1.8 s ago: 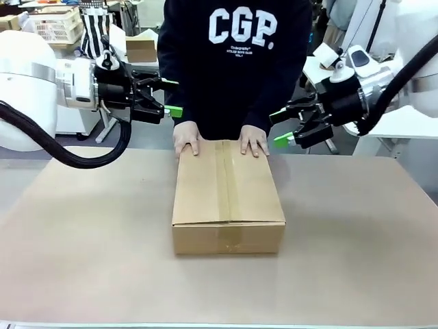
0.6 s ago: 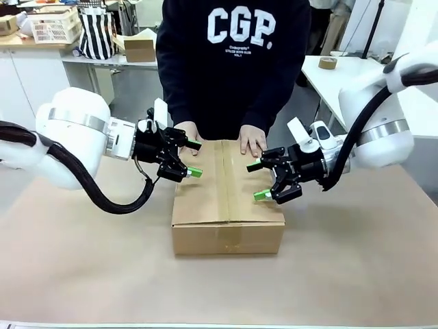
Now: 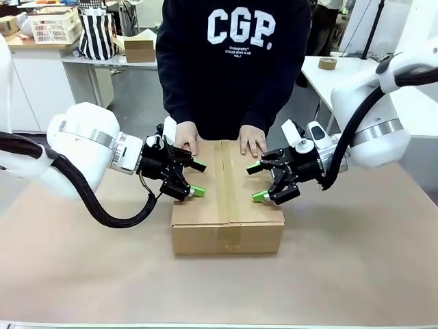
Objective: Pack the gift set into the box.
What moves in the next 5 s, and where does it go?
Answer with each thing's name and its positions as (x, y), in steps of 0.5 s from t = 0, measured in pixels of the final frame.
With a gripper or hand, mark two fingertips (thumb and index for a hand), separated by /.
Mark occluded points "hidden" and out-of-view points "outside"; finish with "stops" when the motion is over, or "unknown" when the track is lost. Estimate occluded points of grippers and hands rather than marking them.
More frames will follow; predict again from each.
brown packing tape roll: (327, 63) (327, 63) (327, 63) (327, 63) (327, 63) (327, 63) (327, 63) (340, 49) (314, 43) (268, 55) (251, 72)
hand on the left: (203, 141)/(194, 154) (203, 141)/(194, 154) (203, 141)/(194, 154) (203, 141)/(194, 154) (218, 132)/(224, 133) outside (293, 104)/(287, 112) (262, 121)/(258, 129) (274, 69)/(276, 73) (264, 37)/(269, 43) (250, 50)/(253, 59)
hand on the right: (239, 141)/(243, 154) (239, 141)/(243, 154) (239, 141)/(243, 154) (239, 141)/(243, 154) (266, 141)/(281, 143) outside (311, 60)/(315, 55) (332, 47)/(337, 42) (308, 34)/(310, 39) (267, 44)/(266, 53) (255, 62)/(254, 68)

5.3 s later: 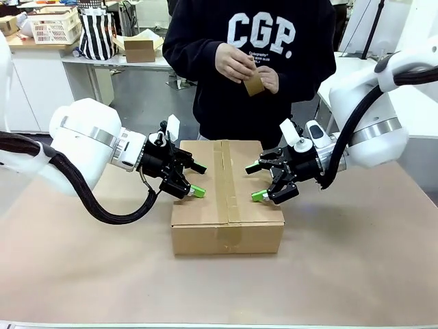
brown packing tape roll: (251, 79) (235, 78) (229, 83) (228, 86) (223, 95) (224, 109) (229, 119) (228, 121) stops
hand on the left: (253, 58)/(255, 67) (235, 53)/(237, 57) (228, 58)/(229, 64) (229, 71)/(230, 79) (231, 93)/(233, 103) (230, 159)/(231, 170) (240, 227)/(240, 239) (243, 226)/(242, 244) (246, 225)/(244, 249) (253, 201)/(243, 230) (253, 181)/(241, 209)
hand on the right: (257, 69)/(256, 74) (240, 69)/(240, 74) (233, 72)/(234, 78) (231, 73)/(233, 81) (222, 75)/(229, 88) (219, 93)/(227, 102) (225, 104)/(232, 117) (224, 109)/(231, 122) (223, 114)/(231, 126) (220, 115)/(231, 126) (219, 110)/(230, 121)

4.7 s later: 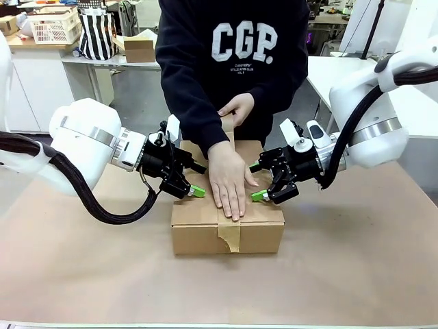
brown packing tape roll: (226, 125) (224, 121) (222, 125) (221, 132) (221, 138) (250, 134) (257, 138) (256, 141) (266, 152) hidden hidden
hand on the left: (257, 185)/(242, 215) (250, 178)/(240, 205) (243, 171)/(237, 193) (238, 156)/(235, 174) (233, 141)/(232, 155) (227, 142)/(233, 152) (216, 138)/(215, 147) outside outside outside outside
hand on the right: (218, 114)/(231, 124) (219, 108)/(229, 119) (217, 114)/(227, 122) (215, 119)/(227, 128) (214, 124)/(227, 133) (242, 122)/(256, 132) (248, 125)/(261, 133) (246, 128)/(260, 135) (260, 140)/(271, 146) outside outside
robot's left gripper: (204, 195)/(206, 172) (204, 195)/(206, 172) (204, 195)/(206, 172) (204, 195)/(206, 172) (204, 195)/(206, 172) (204, 195)/(206, 172) (204, 195)/(206, 172) (204, 195)/(207, 172) (204, 195)/(207, 172) (204, 195)/(207, 172) (180, 166)/(187, 155)
robot's right gripper: (246, 174)/(251, 198) (246, 174)/(251, 198) (246, 174)/(251, 198) (246, 174)/(251, 198) (246, 174)/(251, 198) (246, 174)/(251, 198) (246, 174)/(251, 198) (246, 174)/(251, 198) (246, 174)/(251, 198) (246, 174)/(251, 198) (262, 156)/(261, 166)

